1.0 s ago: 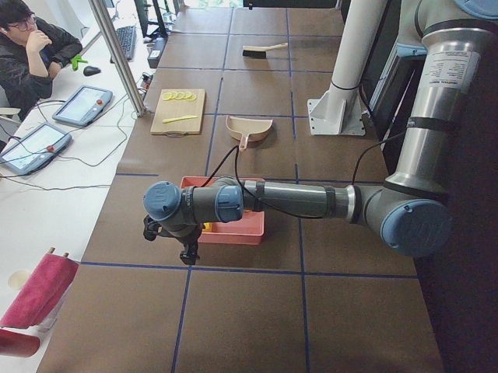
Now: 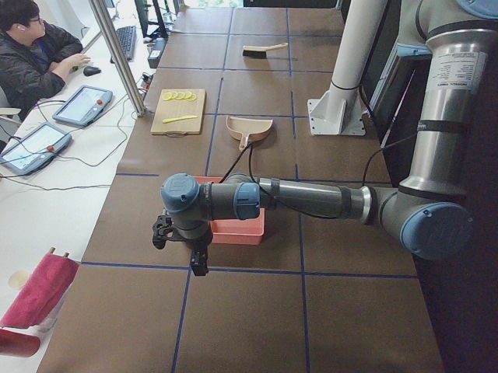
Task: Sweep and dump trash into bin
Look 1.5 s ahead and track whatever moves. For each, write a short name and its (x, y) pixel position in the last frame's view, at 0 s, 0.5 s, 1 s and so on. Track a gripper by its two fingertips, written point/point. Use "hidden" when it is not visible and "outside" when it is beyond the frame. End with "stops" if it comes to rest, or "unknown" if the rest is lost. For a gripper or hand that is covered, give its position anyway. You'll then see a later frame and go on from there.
robot's left gripper: (206, 271)/(209, 243) (208, 273)/(211, 245) (214, 278)/(216, 250) (216, 280)/(218, 252)

